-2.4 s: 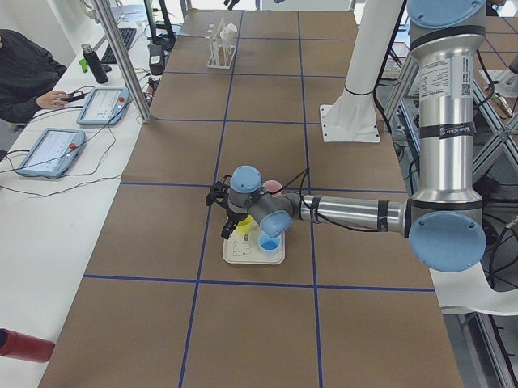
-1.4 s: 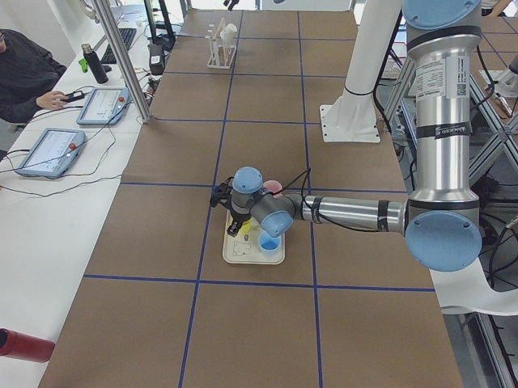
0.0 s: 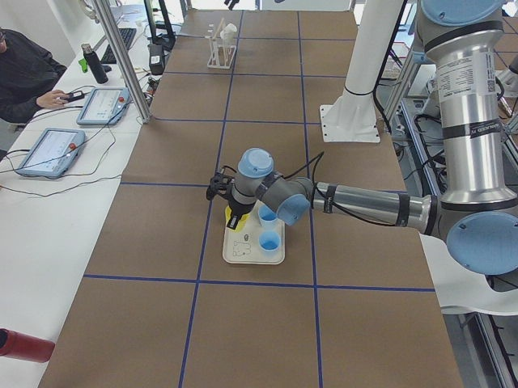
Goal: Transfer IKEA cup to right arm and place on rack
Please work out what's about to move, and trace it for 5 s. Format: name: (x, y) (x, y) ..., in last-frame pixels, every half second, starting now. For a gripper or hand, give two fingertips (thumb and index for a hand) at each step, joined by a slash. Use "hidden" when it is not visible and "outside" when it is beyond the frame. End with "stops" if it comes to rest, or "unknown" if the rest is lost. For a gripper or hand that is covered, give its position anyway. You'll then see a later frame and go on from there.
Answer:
yellow cup: (236, 217) (218, 161) (201, 104) (207, 70) (216, 53) (217, 53) (218, 53) (220, 53) (224, 52) (227, 51) (230, 50)
robot's left gripper: (215, 209)/(215, 209) (194, 161)/(194, 160) (196, 114)/(196, 113) (213, 79)/(213, 79) (226, 61)/(226, 60) (234, 49)/(234, 49) (230, 55)/(229, 55) (226, 63)/(225, 63) (230, 61)/(229, 61) (233, 60)/(233, 59) (235, 58)/(235, 57)
robot's right gripper: (226, 6)/(230, 11) (226, 6)/(230, 11) (225, 6)/(229, 13) (221, 7)/(226, 17) (221, 5)/(226, 20) (224, 11)/(229, 29) (228, 25)/(233, 43) (230, 33)/(235, 51) (229, 37)/(234, 54) stops

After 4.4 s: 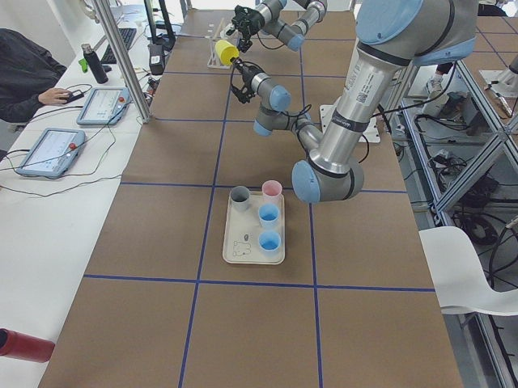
yellow cup: (227, 52) (229, 50) (231, 49) (233, 48) (234, 48) (235, 48) (235, 48) (233, 46) (224, 35) (216, 26) (212, 19)
robot's left gripper: (232, 60)/(232, 60) (234, 58)/(234, 58) (237, 57)/(237, 57) (240, 56)/(239, 56) (241, 56)/(240, 56) (241, 55)/(241, 55) (242, 55)/(242, 55) (246, 56)/(240, 48) (248, 60)/(238, 46) (245, 61)/(238, 45) (240, 65)/(236, 46)
robot's right gripper: (228, 37)/(234, 54) (227, 37)/(233, 55) (227, 37)/(232, 55) (227, 38)/(232, 55) (227, 38)/(232, 55) (227, 38)/(232, 55) (226, 41)/(231, 55) (224, 42)/(228, 54) (213, 27)/(217, 39) (204, 18)/(206, 26) (200, 9)/(202, 9)

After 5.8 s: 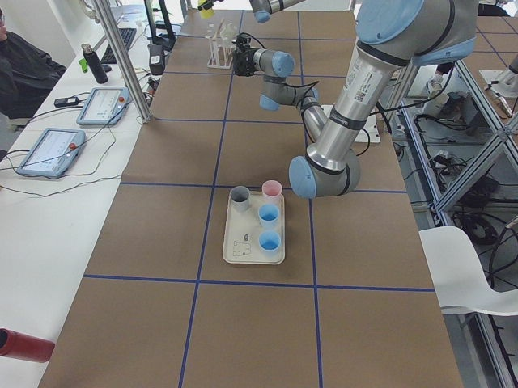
yellow cup: (206, 9) (206, 12) (206, 15) (209, 23) (211, 31) stops
robot's left gripper: (237, 65)/(234, 43) (237, 66)/(235, 44) (237, 66)/(235, 44) (238, 66)/(235, 44) (238, 66)/(235, 44) (238, 63)/(235, 41) (232, 61)/(230, 37) (224, 88)/(226, 65) (224, 136)/(231, 116) (227, 176)/(238, 157) (231, 205)/(243, 186)
robot's right gripper: (199, 10)/(201, 3) (198, 13)/(200, 7) (201, 19)/(202, 13) (204, 22)/(205, 16) (206, 25)/(207, 16) (206, 20)/(206, 12) (204, 5)/(205, 2) outside (209, 11)/(213, 15) (215, 21)/(219, 27) (218, 28)/(221, 34)

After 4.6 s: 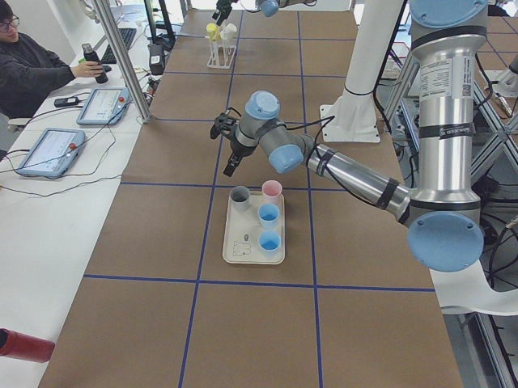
light blue cup: (270, 243) (270, 243) (270, 243) (270, 243) (270, 243) (270, 243) (270, 243) (270, 243) (270, 241) (245, 220) (215, 195)
black bottle: (95, 64) (88, 63) (82, 64) (103, 88) (124, 113) (129, 119) stops
hand on the left: (94, 62)/(102, 66) (86, 61)/(95, 65) (80, 61)/(88, 66) (99, 84)/(108, 91) (117, 107)/(128, 117) (121, 112)/(131, 123) (119, 112)/(129, 123) (108, 99)/(117, 108) (89, 75)/(95, 80) (89, 69)/(95, 74) (92, 66)/(99, 71)
robot's left gripper: (228, 184)/(240, 165) (232, 214)/(245, 195) (240, 242)/(255, 223) (245, 256)/(259, 236) (246, 258)/(260, 239) (250, 259)/(264, 239) (254, 259)/(265, 245) (259, 254)/(264, 247) (262, 249)/(264, 246) (257, 244)/(258, 243) (217, 217)/(217, 216)
robot's right gripper: (216, 23)/(219, 29) (218, 29)/(222, 35) (220, 32)/(223, 39) stops

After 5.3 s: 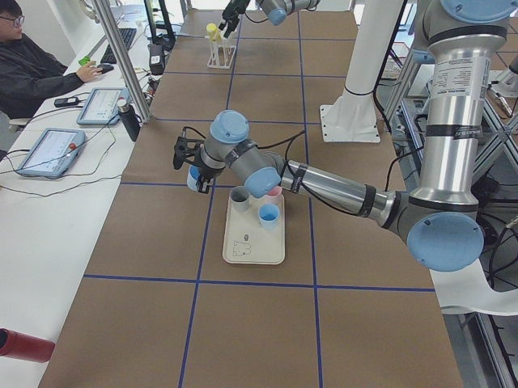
light blue cup: (196, 178) (195, 143) (193, 108) (201, 76) (215, 55) (219, 51) (223, 47) (229, 48) (232, 47) stops
green-handled tool: (85, 61) (85, 61) (84, 60) (81, 59) (75, 58) (73, 58) stops
hand on the left: (95, 64)/(102, 69) (92, 62)/(99, 66) (89, 60)/(96, 64) (83, 59)/(89, 64) (75, 60)/(80, 65) (73, 60)/(78, 65) stops
robot's left gripper: (199, 185)/(200, 185) (194, 142)/(194, 141) (200, 104)/(200, 103) (215, 75)/(215, 74) (224, 60)/(224, 59) (229, 54)/(229, 53) (231, 54)/(230, 53) (236, 56)/(236, 55) (239, 54)/(238, 54) stops
robot's right gripper: (221, 31)/(226, 39) (221, 29)/(226, 38) (222, 34)/(228, 45) (227, 38)/(232, 54) stops

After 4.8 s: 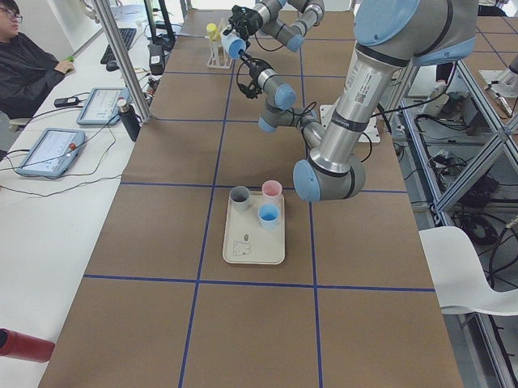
light blue cup: (234, 45) (233, 47) (232, 49) (226, 43) (221, 37) (219, 29) (217, 20) (220, 17) (226, 20) stops
robot's left gripper: (241, 52)/(240, 52) (241, 54)/(240, 54) (243, 56)/(239, 52) (248, 62)/(236, 50) (248, 62)/(236, 50) (246, 65)/(238, 48) (243, 69)/(240, 49) (241, 72)/(239, 51) stops
robot's right gripper: (225, 36)/(231, 55) (225, 37)/(230, 55) (224, 43)/(228, 55) (222, 40)/(226, 53) (209, 26)/(213, 39) (197, 16)/(201, 25) (204, 15)/(207, 15) (214, 15)/(217, 11) (221, 20)/(224, 15) (222, 22)/(225, 15) (220, 24)/(223, 18)

